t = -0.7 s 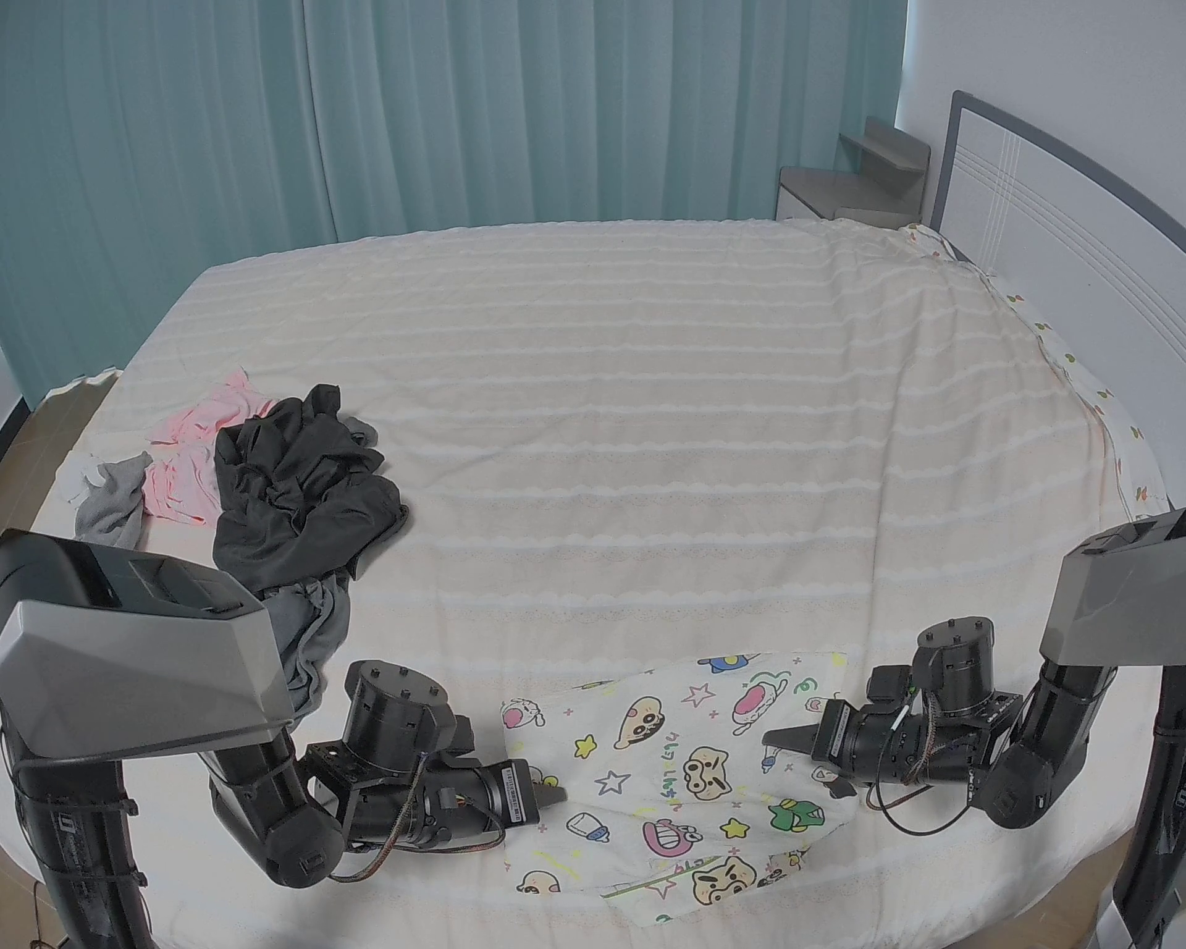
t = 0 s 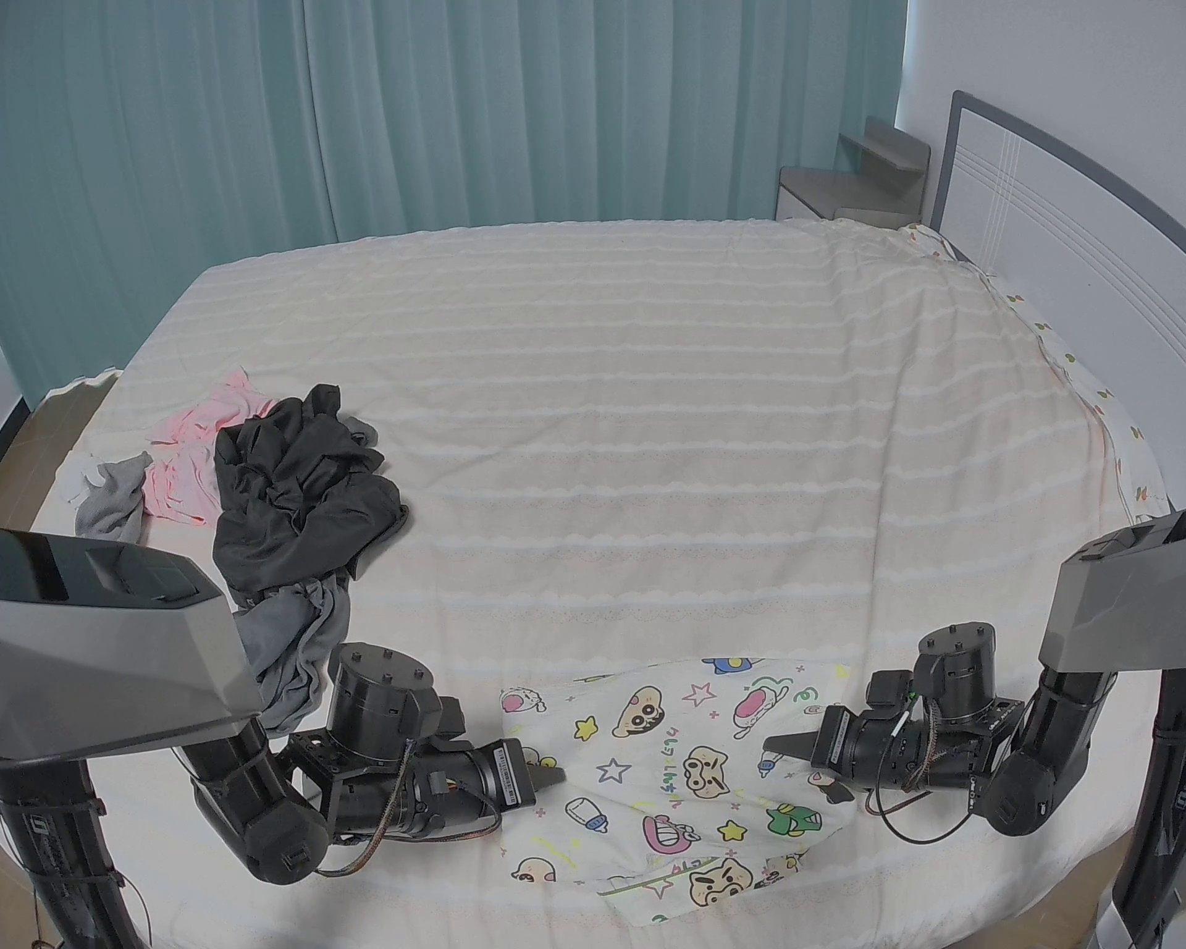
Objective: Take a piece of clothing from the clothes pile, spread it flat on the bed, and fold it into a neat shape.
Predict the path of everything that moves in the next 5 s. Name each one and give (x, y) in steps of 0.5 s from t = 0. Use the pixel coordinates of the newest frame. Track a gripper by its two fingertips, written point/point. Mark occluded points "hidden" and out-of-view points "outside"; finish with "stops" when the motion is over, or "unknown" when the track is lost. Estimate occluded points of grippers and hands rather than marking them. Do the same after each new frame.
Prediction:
white cartoon-print garment: (674, 788) (669, 793) (663, 798) (655, 805) (644, 814) (635, 819) (622, 827) stops
robot's left gripper: (554, 771)/(559, 769) (550, 773)/(555, 771) (542, 780)/(547, 779) (529, 801)/(535, 800) (515, 813)/(520, 811) (502, 821)/(507, 820) (487, 827)/(492, 825) (481, 834)/(486, 833) (440, 837)/(519, 816) (406, 805)/(481, 784) (273, 779)/(345, 761)
robot's right gripper: (766, 735)/(769, 737) (764, 736)/(768, 738) (757, 743)/(761, 745) (749, 749)/(753, 750) (742, 755)/(746, 757) (735, 763)/(739, 764) (723, 767)/(727, 769) (723, 768)/(727, 770) (707, 762)/(761, 784) (791, 704)/(839, 733) (948, 683)/(984, 714)

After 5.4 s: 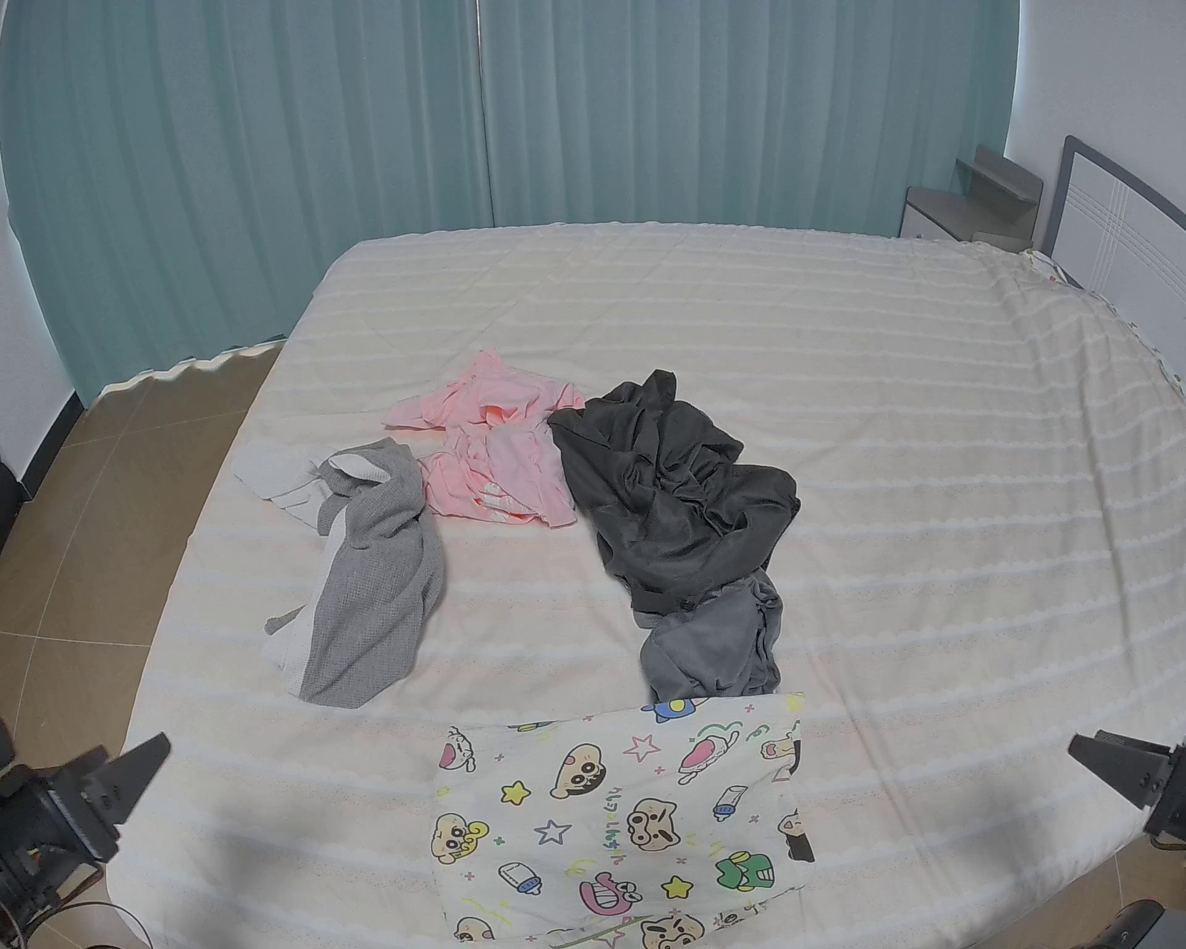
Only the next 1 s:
robot's left gripper: (104, 755)/(159, 743) (4, 789)/(59, 790) (58, 798)/(143, 847)
robot's right gripper: (1076, 728)/(1098, 726) (1121, 797)/(1181, 740) (1116, 795)/(1179, 752)

